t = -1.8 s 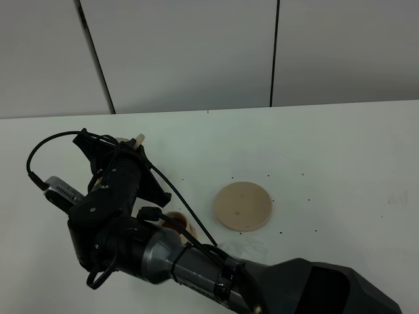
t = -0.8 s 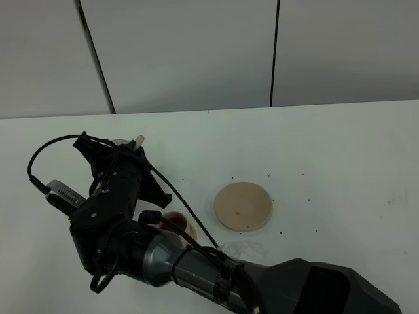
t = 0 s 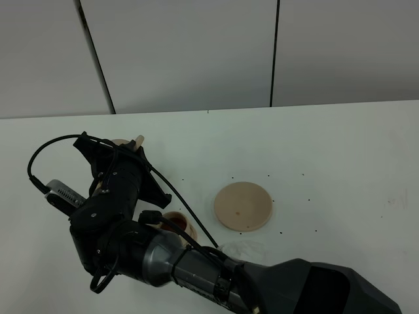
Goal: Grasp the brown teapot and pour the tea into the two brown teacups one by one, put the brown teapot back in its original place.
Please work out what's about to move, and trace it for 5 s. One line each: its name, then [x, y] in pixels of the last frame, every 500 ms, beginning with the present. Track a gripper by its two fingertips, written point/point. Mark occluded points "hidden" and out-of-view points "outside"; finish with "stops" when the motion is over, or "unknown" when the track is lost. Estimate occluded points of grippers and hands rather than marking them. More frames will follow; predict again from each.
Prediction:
brown teapot: [120, 165] [120, 164] [120, 163] [120, 162] [120, 163] [120, 163] [120, 163] [121, 167] [117, 171] [113, 175] [111, 189]
black robot gripper: [133, 143]/[141, 148] [133, 142]/[142, 147] [133, 140]/[142, 146] [134, 139]/[142, 145] [134, 140]/[142, 145] [134, 140]/[142, 145] [134, 140]/[142, 145] [134, 144]/[143, 150] [135, 152]/[142, 155] [135, 161]/[141, 159] [138, 182]/[141, 177]

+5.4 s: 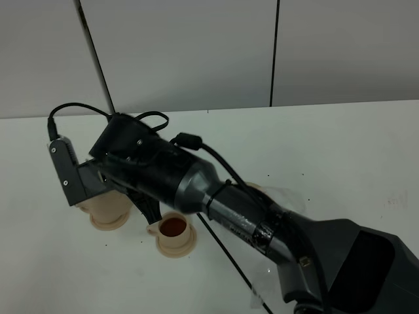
brown teapot: [109, 199] [108, 205] [109, 207] [118, 194] [136, 176] [155, 160] [168, 149] [189, 156] [210, 162] [232, 173] [245, 190]
black robot gripper: [139, 199]/[141, 193] [141, 208]/[142, 202] [142, 210]/[143, 204] [151, 198]/[153, 192] [167, 183]/[170, 176] [184, 169]/[188, 163] [195, 159]/[200, 154] [216, 167]/[222, 162] [237, 174]/[244, 169] [258, 187]/[266, 181] [268, 204]/[276, 198]

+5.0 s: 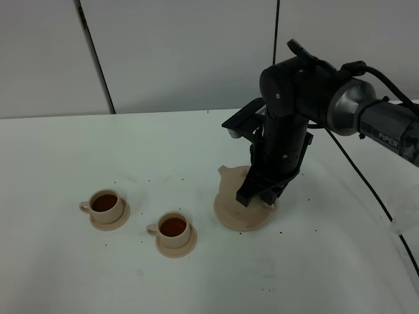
brown teapot: [245, 190] [240, 187] [239, 191] [239, 194] [242, 195] [243, 196] stops
black robot gripper: [268, 204]/[276, 198] [263, 201]/[270, 195] [263, 205]/[269, 198] [263, 208]/[270, 201] [266, 209]/[272, 203] [266, 211]/[273, 204] [265, 212]/[274, 205] [262, 215]/[277, 204] [268, 211]/[289, 197] [288, 196]/[308, 184] [307, 181]/[328, 171]

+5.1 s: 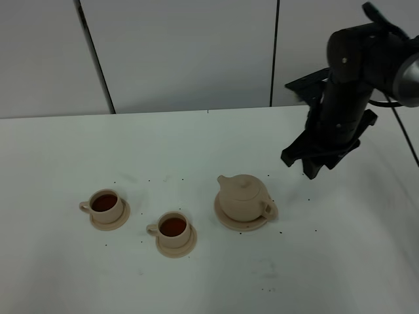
black robot gripper: [310, 179]/[331, 169] [360, 168]/[380, 164] [409, 183]/[418, 180] outside outside outside outside outside outside outside outside

